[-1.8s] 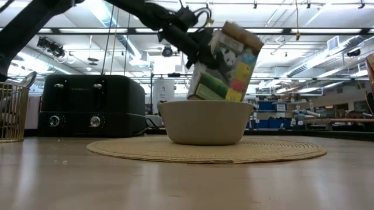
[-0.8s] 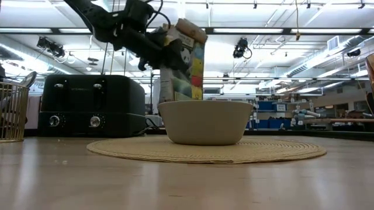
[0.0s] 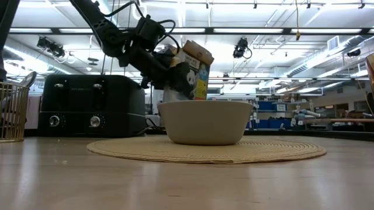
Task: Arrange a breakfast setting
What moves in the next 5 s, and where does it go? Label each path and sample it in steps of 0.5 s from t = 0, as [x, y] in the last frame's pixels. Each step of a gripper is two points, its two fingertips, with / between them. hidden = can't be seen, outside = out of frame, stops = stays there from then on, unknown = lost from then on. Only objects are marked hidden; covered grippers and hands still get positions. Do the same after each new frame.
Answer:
robot's left gripper: [177, 89]/[183, 88] [167, 75]/[180, 71] [160, 44]/[170, 36] [140, 2]/outside outside outside outside outside outside outside outside
robot's right gripper: outside outside outside outside/[234, 1] outside outside outside outside outside outside outside

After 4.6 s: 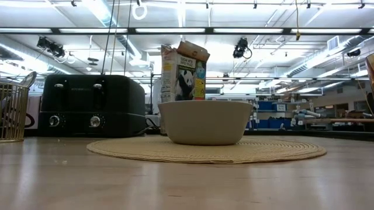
robot's right gripper: outside outside outside/[334, 4] outside outside outside outside outside outside stops

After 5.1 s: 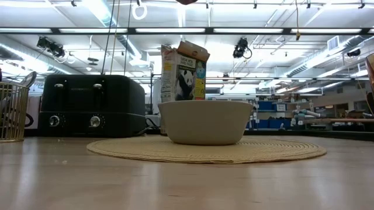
red apple: [187, 1] [179, 6] [171, 12] [166, 36] [162, 71] [162, 99] [166, 115] [163, 121] stops
robot's left gripper: outside outside outside [167, 15]/[168, 14] [160, 54]/[161, 53] [169, 76]/[169, 76] [169, 93]/[170, 93] [168, 99]/[169, 99] [166, 94]/[172, 92] [166, 50]/[172, 42] outside
robot's right gripper: outside outside outside outside outside outside outside outside outside outside outside/[335, 15]

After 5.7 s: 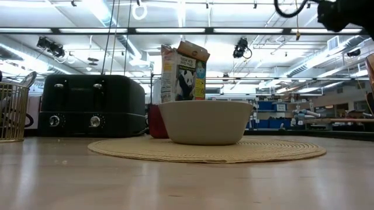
amber drinking glass: [372, 82] [370, 82] [349, 79] [269, 73] [249, 97] [246, 100] [243, 102] [241, 104] stops
robot's right gripper: outside outside outside [279, 59]/[279, 59] [257, 81]/[257, 81] [257, 87]/[255, 87] [250, 69]/[245, 69] [220, 4]/[220, 11] outside outside outside

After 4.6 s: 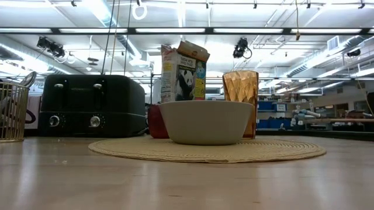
pink plate: hidden hidden [9, 112] [48, 68] [79, 103] [90, 136] [92, 142] stops
robot's left gripper: outside outside outside outside [0, 99]/outside [20, 108]/outside [36, 9]/outside [111, 5]/[118, 1] [77, 58]/[90, 60] [74, 80]/[86, 82] [76, 83]/[88, 84]

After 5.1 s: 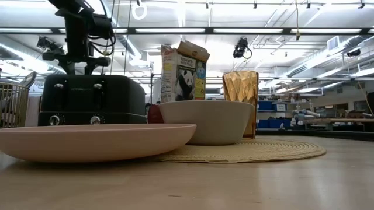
bagel half: hidden hidden hidden hidden [108, 23] [110, 1] [98, 19] [100, 65] [102, 111] [102, 128] [102, 128]
robot's left gripper: [75, 83]/[87, 84] [79, 89]/[87, 90] [80, 83]/[83, 83] [87, 52]/[90, 52] [108, 18]/[110, 16] outside [110, 3]/outside [124, 78]/[125, 74] [119, 104]/[121, 100] [107, 92]/[110, 84] [53, 47]/[68, 47]

